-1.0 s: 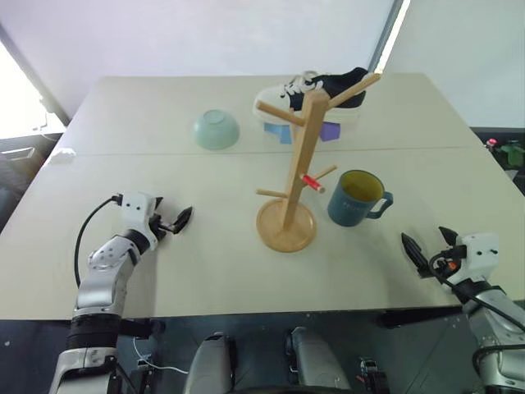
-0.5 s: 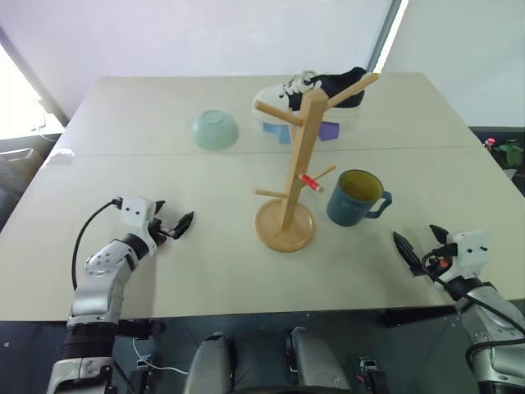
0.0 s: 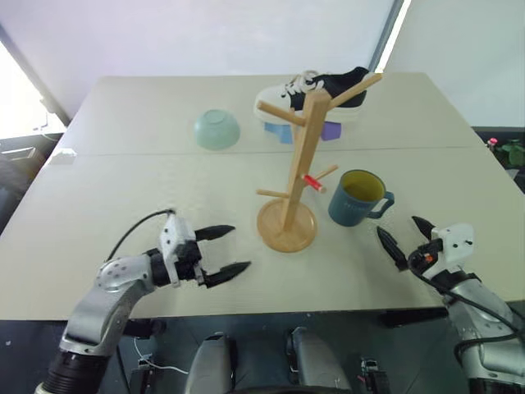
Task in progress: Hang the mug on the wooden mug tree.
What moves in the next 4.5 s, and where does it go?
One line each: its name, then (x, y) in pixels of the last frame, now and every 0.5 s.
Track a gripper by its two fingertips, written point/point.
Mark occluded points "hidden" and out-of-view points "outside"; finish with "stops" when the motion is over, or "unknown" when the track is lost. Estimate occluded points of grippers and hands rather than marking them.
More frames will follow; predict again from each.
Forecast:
blue mug with yellow interior: (358, 198) (358, 198) (358, 198) (358, 210) (325, 233) (306, 221) (295, 215) (291, 208) (292, 211) (301, 210)
left gripper: (235, 227)/(251, 262) (270, 233)/(283, 277) (267, 236)/(281, 280) (264, 229)/(279, 272) (250, 214)/(263, 251) (238, 192)/(251, 228) (236, 181)/(249, 221) (239, 178)/(250, 221) (227, 178)/(242, 216) (182, 186)/(207, 202)
right gripper: (377, 227)/(412, 216) (376, 211)/(412, 204) (367, 206)/(401, 196) (377, 210)/(383, 206) (344, 209)/(349, 203) (326, 192)/(330, 187) (317, 186)/(321, 180) (310, 183)/(317, 171) (314, 192)/(337, 163) (364, 196)/(391, 180)

